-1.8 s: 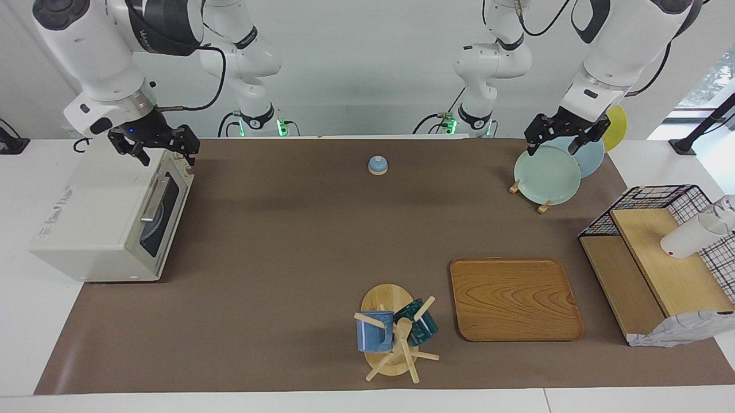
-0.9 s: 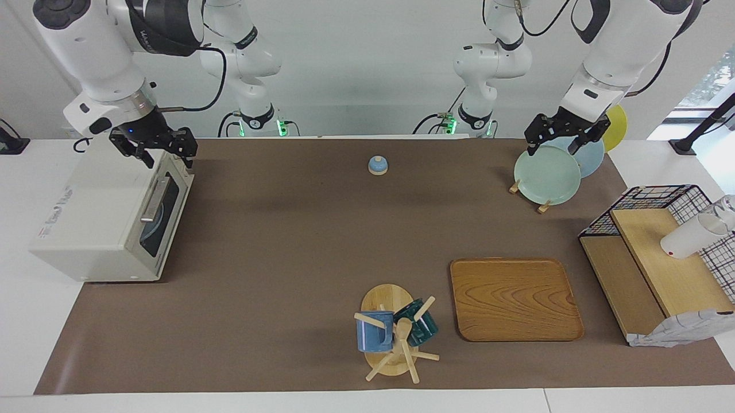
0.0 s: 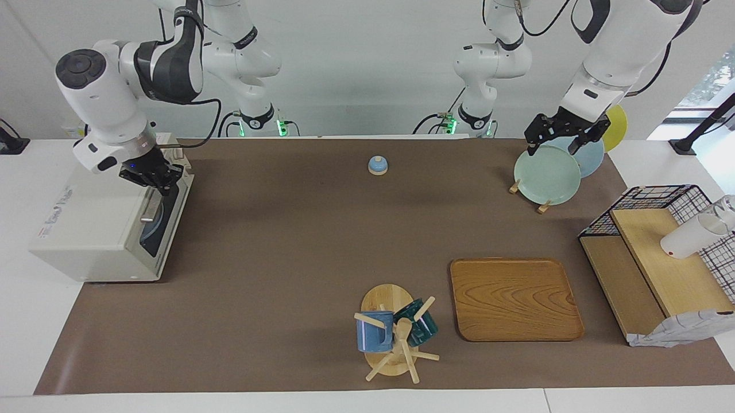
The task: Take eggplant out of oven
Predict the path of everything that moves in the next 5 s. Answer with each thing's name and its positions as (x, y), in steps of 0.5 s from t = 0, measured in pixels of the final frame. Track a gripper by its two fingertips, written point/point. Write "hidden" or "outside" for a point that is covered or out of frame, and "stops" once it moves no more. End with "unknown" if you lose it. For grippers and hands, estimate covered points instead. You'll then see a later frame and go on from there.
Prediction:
oven door with glass window: (160, 217) (160, 217) (161, 217) (170, 218) (188, 224) (198, 230) stops
light blue plate: (160, 220) (160, 220) (160, 220) (160, 220) (160, 220) (161, 220) (162, 220) (162, 220) (162, 220) (164, 218) (219, 210)
dark purple eggplant: hidden hidden hidden hidden hidden (168, 224) (168, 224) (168, 224) (168, 224) (167, 220) (215, 211)
robot's right gripper: (165, 192)/(165, 192) (158, 193)/(158, 193) (160, 195)/(160, 195) (177, 199)/(178, 199) (221, 218)/(221, 218) (235, 232)/(236, 232) (238, 222)/(239, 222) (194, 212)/(215, 213) (197, 216)/(213, 217) (200, 214)/(201, 214) (246, 202)/(247, 202)

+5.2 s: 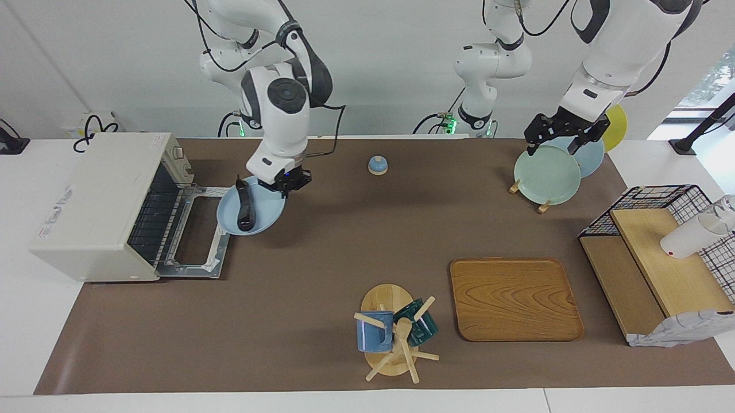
oven door with glass window: (200, 232) (200, 232) (200, 232) (200, 232) (200, 232) (200, 232) (200, 231) (199, 230) (176, 220) (162, 217) (160, 217)
light blue plate: (250, 206) (329, 207) (350, 217) (370, 227) (381, 233) stops
dark purple eggplant: (245, 205) (321, 206) (342, 215) (362, 225) (373, 230) stops
robot's left gripper: (533, 152)/(571, 150) (534, 152)/(572, 151) (535, 152)/(573, 151) (535, 153)/(573, 152) (528, 157)/(566, 156) (440, 178)/(475, 181) (363, 209)/(394, 213) (360, 225)/(389, 229) (358, 226)/(387, 230) (361, 227)/(382, 230) (368, 230)/(377, 231)
robot's right gripper: (284, 196)/(285, 196) (364, 202)/(364, 202) (404, 222)/(405, 222) (400, 224)/(415, 224) (302, 232)/(302, 232) (255, 233)/(255, 233) (238, 232)/(238, 232) (232, 231)/(233, 231) (197, 207)/(198, 207) (157, 195)/(158, 194) (167, 182)/(177, 181)

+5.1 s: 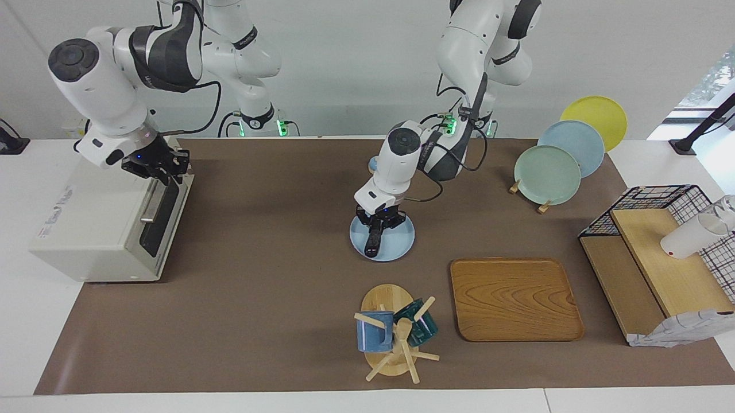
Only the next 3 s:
dark purple eggplant: (374, 233) (453, 253) (510, 278) (523, 299) stops
robot's left gripper: (371, 232)/(380, 233) (447, 248)/(457, 248) (514, 278)/(524, 277) (516, 293)/(532, 292) (531, 265)/(564, 263) (551, 178)/(588, 176) (537, 163)/(572, 161)
robot's right gripper: (166, 182)/(179, 181) (167, 176)/(207, 172) (162, 175)/(201, 173) (160, 172)/(200, 169) (157, 169)/(197, 167) (156, 169)/(196, 167) (149, 168)/(188, 167)

